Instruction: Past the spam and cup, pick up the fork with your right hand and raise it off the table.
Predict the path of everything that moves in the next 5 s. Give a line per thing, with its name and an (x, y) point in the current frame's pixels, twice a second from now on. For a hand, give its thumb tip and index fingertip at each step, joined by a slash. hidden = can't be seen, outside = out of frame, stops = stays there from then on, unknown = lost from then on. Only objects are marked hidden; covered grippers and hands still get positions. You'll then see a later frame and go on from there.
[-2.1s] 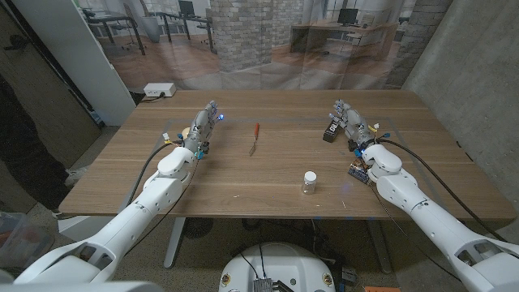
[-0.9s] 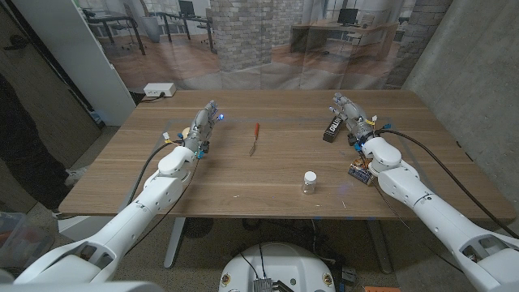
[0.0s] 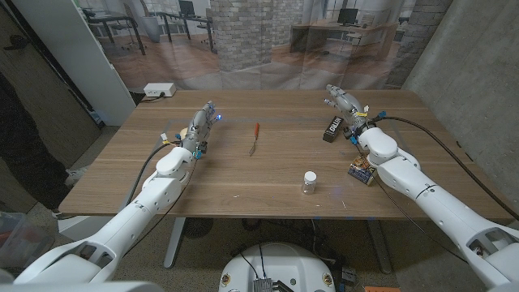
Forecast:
left robot hand: (220, 116)/(212, 102) (218, 116)/(210, 103) (217, 116)/(208, 103) (216, 117)/(207, 103) (215, 117)/(206, 104) (214, 118)/(205, 105) (213, 118)/(203, 105) stops
right robot hand: (325, 101)/(328, 87) (321, 97)/(324, 82) (319, 92)/(319, 78) (315, 88)/(314, 74) (310, 83)/(308, 71) (302, 80)/(303, 70) (294, 79)/(298, 70) (289, 79)/(293, 70) (285, 82)/(289, 71) (282, 87)/(284, 75) (279, 92)/(280, 79)

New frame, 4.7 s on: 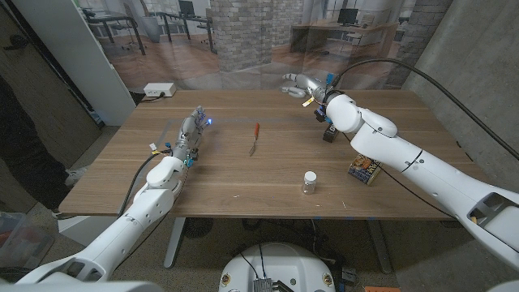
right robot hand: (281, 89)/(282, 77) (277, 93)/(279, 81) (272, 97)/(277, 84) (268, 100)/(275, 88) (265, 103)/(275, 91) (263, 105)/(274, 93) (261, 107)/(274, 95) (260, 109)/(274, 98) (260, 112)/(273, 100) (259, 115)/(272, 104) (257, 117)/(271, 107)

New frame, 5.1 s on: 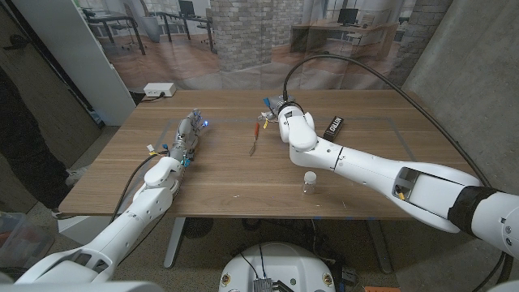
right robot hand: (257, 118)/(271, 108) (256, 119)/(270, 111) (256, 121)/(270, 114) (255, 122)/(269, 117) (255, 124)/(268, 120) (254, 126)/(267, 123) (253, 128)/(266, 125) (252, 130)/(266, 127) (251, 132)/(265, 129) (249, 135)/(263, 132) (249, 137)/(262, 134)

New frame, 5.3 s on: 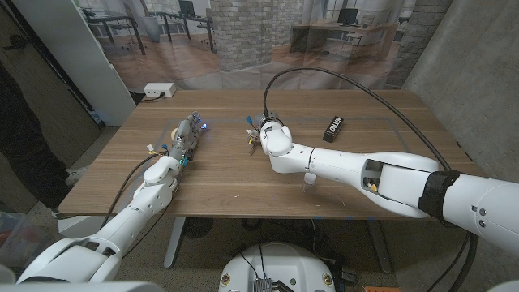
robot's right hand: (252, 134) (253, 135) (254, 136) (256, 138) (261, 140) (261, 141) (261, 141) (260, 138) (258, 137) (257, 134) (256, 131)

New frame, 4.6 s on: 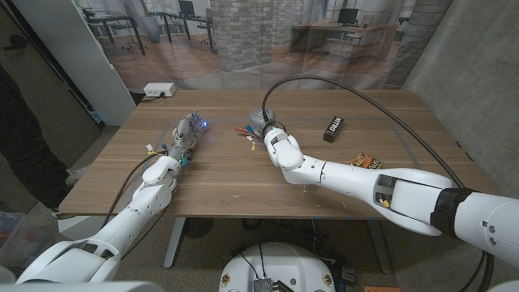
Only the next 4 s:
fork with orange handle: (252, 134) (251, 131) (251, 127) (251, 125) (250, 122) (249, 119) (248, 116) (247, 113) (247, 109)
right robot hand: (255, 137)/(254, 131) (254, 134)/(253, 127) (254, 131)/(253, 124) (253, 128)/(252, 121) (252, 125)/(251, 119) (251, 122)/(251, 116) (250, 119)/(250, 113) (250, 116)/(249, 109) (249, 113)/(248, 106)

